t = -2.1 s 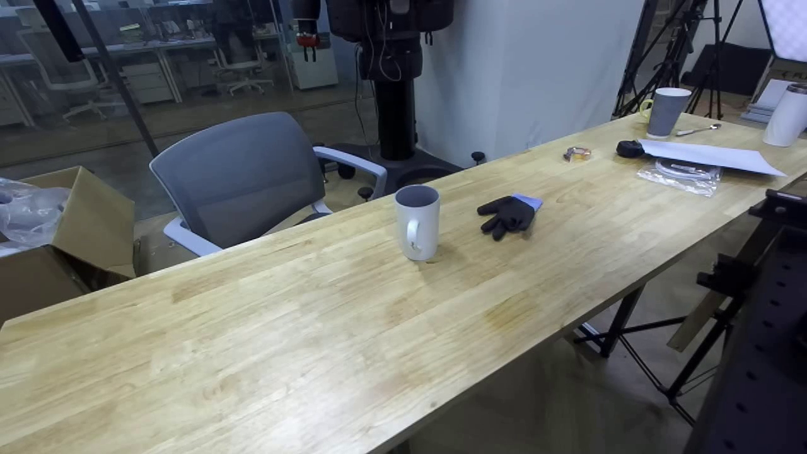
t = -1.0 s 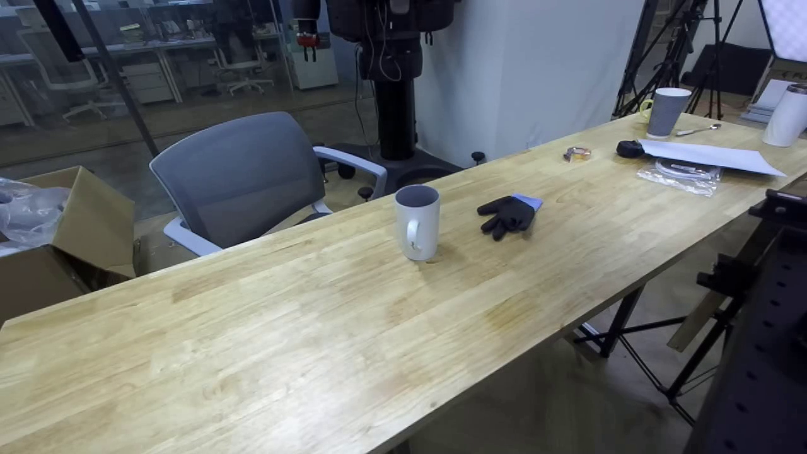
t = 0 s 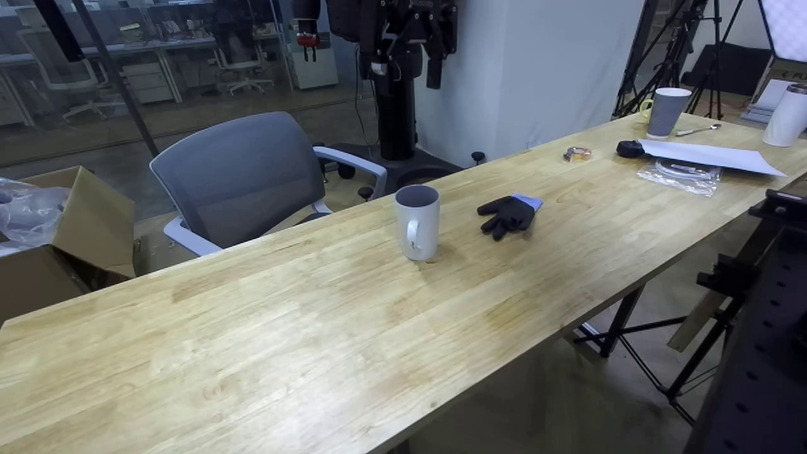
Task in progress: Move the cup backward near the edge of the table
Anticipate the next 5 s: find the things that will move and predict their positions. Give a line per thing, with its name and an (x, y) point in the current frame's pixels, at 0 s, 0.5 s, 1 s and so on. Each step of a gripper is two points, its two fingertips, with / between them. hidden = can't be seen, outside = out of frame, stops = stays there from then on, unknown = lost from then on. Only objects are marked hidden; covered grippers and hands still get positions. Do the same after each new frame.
black robot gripper: (385, 96)/(432, 87) (405, 116)/(447, 106) (424, 134)/(462, 120) (424, 144)/(462, 131) (422, 154)/(459, 140) (421, 155)/(459, 141) (422, 158)/(460, 144) (421, 180)/(457, 163) (424, 189)/(458, 171) (428, 197)/(460, 179) (429, 207)/(459, 188)

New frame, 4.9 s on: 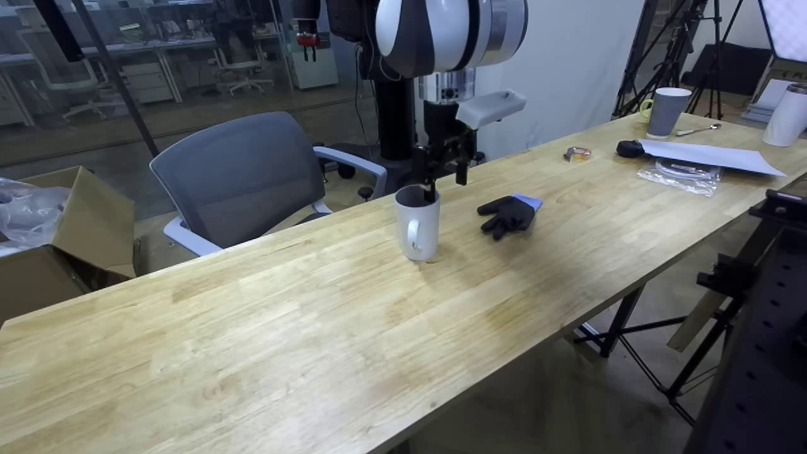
white mug: (417, 223) (417, 223) (417, 223) (418, 222) (416, 208) (409, 187) (413, 194) (417, 202) (437, 225) (455, 246) (456, 252)
black robot gripper: (430, 203)/(462, 184) (425, 217)/(453, 198) (420, 231)/(445, 212) (427, 227)/(440, 219) (427, 206)/(433, 202) (421, 182)/(426, 178) (424, 190)/(429, 186) (429, 198)/(434, 194) (448, 220)/(453, 216) (465, 240)/(470, 236) (467, 246)/(472, 242)

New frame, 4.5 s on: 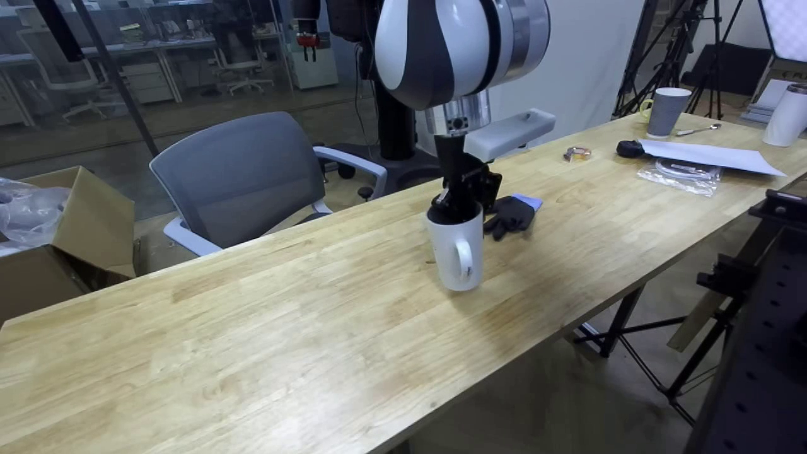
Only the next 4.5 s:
white mug: (455, 246) (456, 252) (458, 258) (458, 261) (461, 264) (462, 265) (462, 264) (453, 261) (457, 263) (462, 264)
black robot gripper: (465, 240)/(470, 236) (466, 246)/(471, 242) (468, 251)/(473, 248) (468, 257)/(473, 253) (470, 261)/(475, 257) (460, 268)/(489, 247) (448, 247)/(488, 218) (441, 226)/(480, 199) (436, 214)/(475, 188) (432, 203)/(471, 177)

